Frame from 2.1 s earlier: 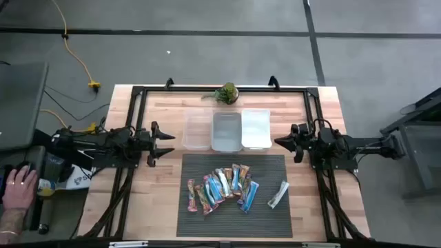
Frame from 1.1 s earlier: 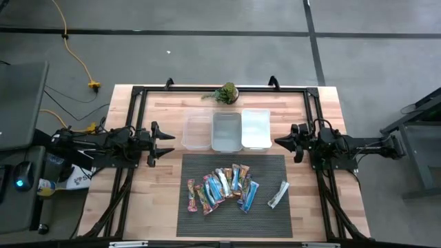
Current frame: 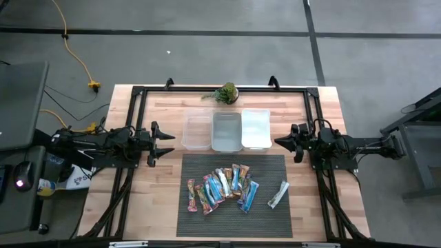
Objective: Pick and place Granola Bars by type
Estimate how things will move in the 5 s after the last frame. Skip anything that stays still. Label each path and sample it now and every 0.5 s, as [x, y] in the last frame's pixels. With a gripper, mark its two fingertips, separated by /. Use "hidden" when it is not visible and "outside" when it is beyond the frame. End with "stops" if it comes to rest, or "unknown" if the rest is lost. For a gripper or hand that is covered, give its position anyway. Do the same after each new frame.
robot's left gripper: [175, 139]/[175, 150] [175, 134]/[175, 145] [175, 135]/[175, 143] [168, 130]/[165, 137] [169, 123]/[167, 131] [174, 126]/[178, 129] [174, 147]/[182, 151] [169, 157]/[178, 161] [178, 180]/[189, 180] [188, 195]/[198, 193] [186, 197]/[196, 195]

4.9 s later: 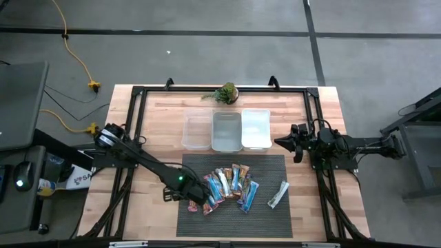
pink and brown granola bar: [192, 195] [192, 195] [193, 195] [193, 195] [210, 186] [228, 177] [245, 167] [202, 104] [187, 65] [194, 89] [199, 110]
robot's left gripper: [185, 196]/[195, 195] [187, 197]/[197, 196] [190, 197]/[194, 196] [192, 197]/[194, 197] [205, 182]/[207, 183] [242, 170]/[243, 172] [249, 156]/[250, 159] [205, 100]/[207, 102] [190, 65]/[193, 66] [194, 94]/[197, 94] [200, 108]/[202, 109]

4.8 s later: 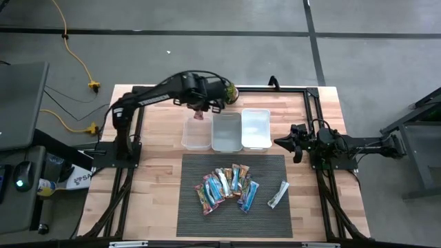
pink and brown granola bar: [199, 104] [198, 118] [198, 127] [198, 128] stops
robot's left gripper: [200, 104]/[202, 105] [200, 119]/[202, 120] [199, 129]/[201, 129] [197, 131]/[200, 131] [199, 124]/[207, 125] [186, 106]/[193, 106] [181, 135]/[188, 134] [192, 181]/[200, 179] [200, 195]/[208, 192] stops

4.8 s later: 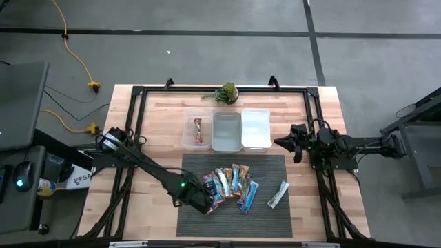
pink and brown granola bar with blue back: [203, 200] [203, 200] [202, 200] [201, 200] [201, 200] [201, 201] [204, 198] hidden [234, 153] [205, 94] [199, 106]
robot's left gripper: [197, 197]/[206, 195] [201, 197]/[209, 194] [198, 199]/[206, 197] [196, 200]/[204, 198] [196, 199]/[203, 198] [198, 198]/[202, 198] [204, 193]/[207, 193] [233, 181]/[236, 183] [236, 143]/[239, 145] [207, 84]/[211, 85] [195, 91]/[199, 92]

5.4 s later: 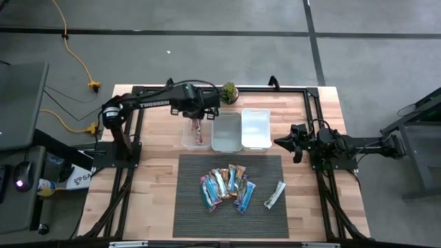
pink and brown granola bar with blue back: [195, 116] [194, 126] [195, 128] [191, 132] stops
robot's left gripper: [194, 114]/[197, 114] [193, 124]/[196, 125] [193, 126]/[197, 126] [193, 126]/[202, 127] [197, 121]/[205, 122] [196, 122]/[204, 122] [187, 154]/[194, 153] [191, 184]/[199, 182] [204, 195]/[212, 193] [201, 198]/[209, 196] [201, 194]/[209, 193]

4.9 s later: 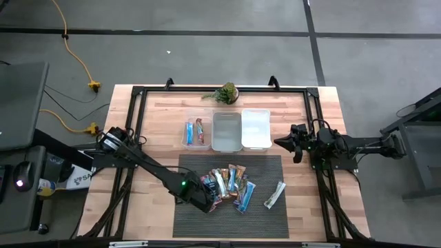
blue and pink granola bar: [207, 194] [207, 194] [207, 194] [207, 194] [208, 194] [212, 195] [220, 197] [229, 200] [234, 196] [216, 142] [183, 85]
robot's left gripper: [200, 195]/[208, 193] [200, 191]/[208, 189] [199, 192]/[207, 190] [200, 193]/[208, 191] [201, 192]/[206, 191] [206, 191]/[208, 191] [211, 184]/[213, 185] [234, 191]/[234, 193] [236, 192]/[235, 195] [221, 135]/[222, 138] [178, 78]/[180, 78]

